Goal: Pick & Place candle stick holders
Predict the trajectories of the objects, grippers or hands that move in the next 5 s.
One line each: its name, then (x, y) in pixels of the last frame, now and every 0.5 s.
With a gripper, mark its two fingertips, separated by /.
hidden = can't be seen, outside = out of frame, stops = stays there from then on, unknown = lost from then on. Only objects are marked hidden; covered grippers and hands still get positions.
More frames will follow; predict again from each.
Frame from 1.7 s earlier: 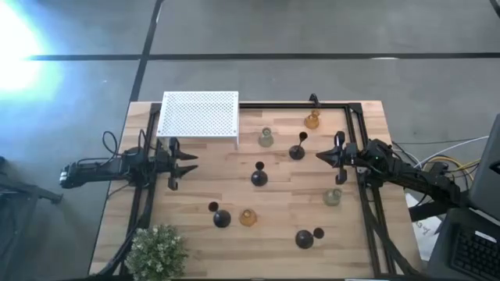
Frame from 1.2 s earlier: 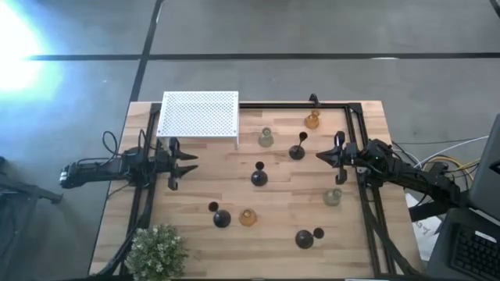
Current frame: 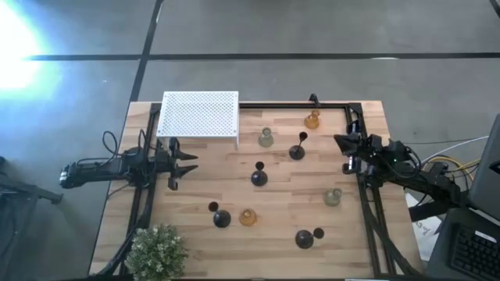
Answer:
robot's left gripper: (199, 159)/(199, 167) (199, 161)/(199, 169) (199, 158)/(199, 166) (198, 154)/(198, 161) (197, 165)/(196, 172) (200, 185)/(197, 192) (207, 195)/(204, 202) (215, 202)/(211, 209) (218, 209)/(214, 216) stops
robot's right gripper: (335, 135)/(335, 135) (331, 146)/(331, 146) (299, 148)/(299, 148) (291, 149)/(291, 149) (298, 159)/(298, 159) (300, 155)/(300, 155) stops

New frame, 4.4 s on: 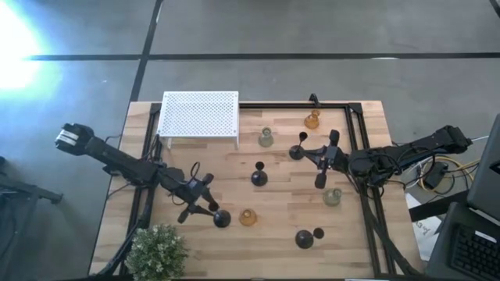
tall black candlestick holder: (220, 215) (220, 215) (220, 215) (220, 198) (221, 177) (192, 120) (177, 100) (174, 88) (175, 84) (173, 83) (171, 83)
robot's left gripper: (219, 209)/(215, 216) (220, 208)/(216, 216) (219, 210)/(217, 214) (222, 205)/(222, 206) (222, 170)/(222, 171) (189, 112)/(190, 113) (170, 87)/(171, 87) (171, 74)/(172, 75) (170, 72)/(171, 73) (169, 71)/(169, 72) (162, 72)/(163, 72)
robot's right gripper: (301, 152)/(301, 152) (301, 152)/(301, 152) (301, 152)/(301, 152) (302, 149)/(302, 149) (302, 150)/(302, 150) (302, 147)/(302, 147) stops

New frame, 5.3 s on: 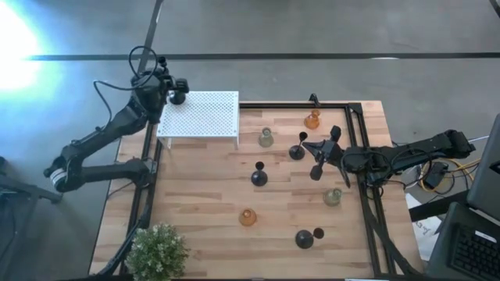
robot's left gripper: (165, 70)/(166, 70) (162, 72)/(163, 71) (163, 71)/(164, 71) (162, 72)/(167, 72) (159, 73)/(170, 74) (151, 85)/(162, 87) (181, 122)/(184, 128) (203, 152)/(200, 161) (222, 172)/(221, 185) (236, 177)/(235, 188) (244, 169)/(245, 180)

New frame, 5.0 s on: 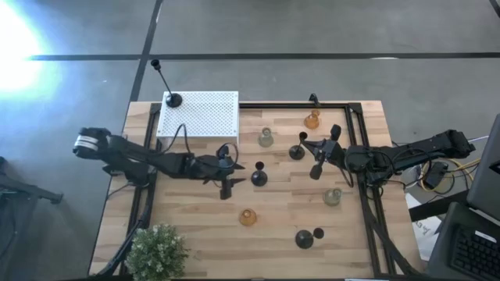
black candlestick holder: (259, 174) (259, 174) (259, 174) (259, 174) (255, 165) (215, 140) (179, 127) (166, 123) (191, 138) (220, 154) (231, 161)
robot's left gripper: (245, 168)/(246, 179) (252, 166)/(254, 176) (259, 164)/(261, 173) (260, 166)/(261, 171) (257, 160)/(257, 161) (213, 134)/(213, 135) (178, 122)/(178, 122) (165, 118)/(166, 118) (201, 140)/(201, 141) (222, 150)/(222, 151) (233, 157)/(233, 158)

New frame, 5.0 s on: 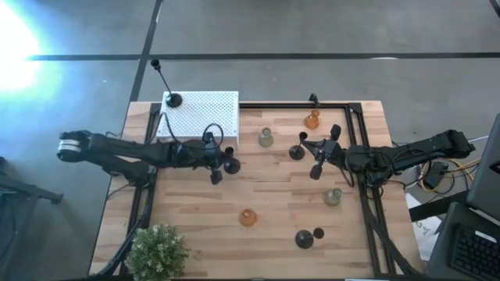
robot's left gripper: (232, 157)/(233, 158) (233, 160)/(233, 161) (236, 162)/(237, 163) (234, 159)/(235, 164) (222, 142)/(225, 151) (211, 130)/(215, 140) (206, 123)/(211, 131) stops
robot's right gripper: (302, 142)/(302, 142) (302, 142)/(302, 142) (302, 142)/(302, 142) (302, 142)/(302, 142) (302, 142)/(302, 142) (301, 141)/(301, 141) (316, 129)/(316, 129) (328, 127)/(332, 125) (323, 119)/(332, 115) (325, 117)/(332, 114) (318, 119)/(326, 117)

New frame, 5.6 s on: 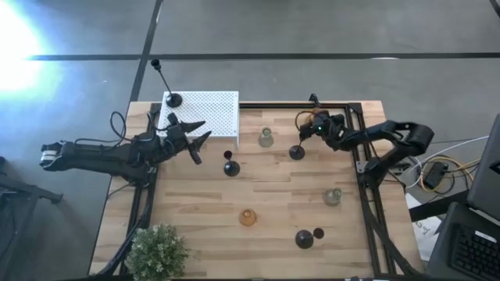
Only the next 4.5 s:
amber glass candle holder: (312, 119) (312, 119) (312, 117) (312, 111) (312, 105) (297, 120) (273, 149) (247, 150) (242, 158) (237, 153)
robot's left gripper: (205, 122)/(211, 131) (205, 122)/(211, 131) (205, 122)/(211, 132) (206, 123)/(211, 132) (206, 125)/(212, 133) (212, 135)/(215, 145) (213, 137)/(216, 148) (214, 140)/(216, 151) (215, 142)/(216, 152) (221, 146)/(222, 157)
robot's right gripper: (309, 119)/(320, 117) (309, 114)/(318, 113) (303, 112)/(311, 111) (306, 109)/(310, 108) (313, 98)/(318, 97) (299, 123)/(299, 118) (269, 147)/(268, 141) (242, 151)/(240, 146) (238, 159)/(235, 153) (234, 152)/(232, 146)

